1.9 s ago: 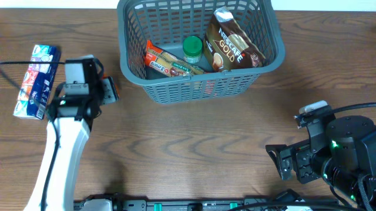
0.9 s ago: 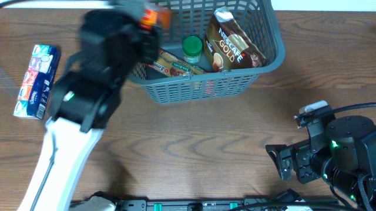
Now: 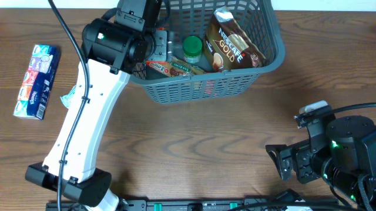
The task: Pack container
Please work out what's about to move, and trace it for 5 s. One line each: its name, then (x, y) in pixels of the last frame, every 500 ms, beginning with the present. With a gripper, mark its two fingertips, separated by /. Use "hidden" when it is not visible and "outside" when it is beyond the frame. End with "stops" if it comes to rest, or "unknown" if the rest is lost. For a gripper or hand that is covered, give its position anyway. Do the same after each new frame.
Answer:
light teal packet: (79, 94) (79, 94) (79, 94) (79, 94) (79, 94) (80, 95) (82, 95) (83, 83) (102, 35) (141, 16) (183, 39)
left gripper: (167, 21)/(170, 55) (106, 22)/(116, 57) (39, 30)/(59, 57) (47, 48)/(68, 72) (61, 62)/(81, 82) (70, 74)/(92, 89) (78, 87)/(95, 94) (79, 78)/(93, 84) (95, 35)/(112, 43) (133, 18)/(149, 28) (146, 23)/(158, 40)

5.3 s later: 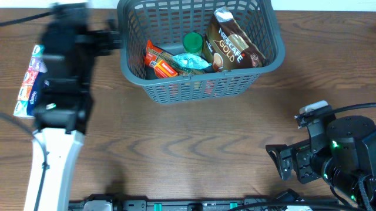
blue Kleenex tissue multipack: (37, 82) (37, 82) (37, 82) (38, 82) (38, 82) (34, 75) (53, 46) (117, 2) (179, 16) (179, 56) (179, 56)
left gripper: (109, 20)/(120, 45) (25, 47)/(45, 67) (25, 56)/(48, 75) (26, 66)/(52, 84) (28, 73)/(51, 86) (23, 72)/(46, 81) (43, 46)/(65, 58) (107, 4)/(123, 20) (156, 9)/(168, 33) (130, 6)/(164, 47) (68, 67)/(121, 89)

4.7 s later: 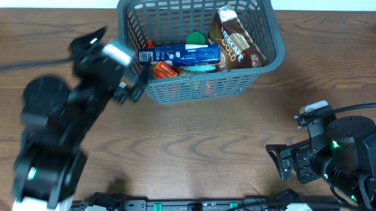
left gripper: (106, 27)/(148, 66) (43, 94)/(102, 104) (53, 120)/(105, 128) (61, 124)/(106, 125) (70, 129)/(106, 121) (73, 131)/(106, 119) stops
right gripper: (266, 146)/(297, 118) (266, 146)/(297, 118) (266, 146)/(297, 118) (266, 146)/(297, 118) (266, 146)/(297, 118) (266, 146)/(297, 118) (266, 146)/(297, 118) (264, 144)/(297, 117) (252, 132)/(296, 113) (238, 136)/(277, 121) (231, 140)/(266, 126)

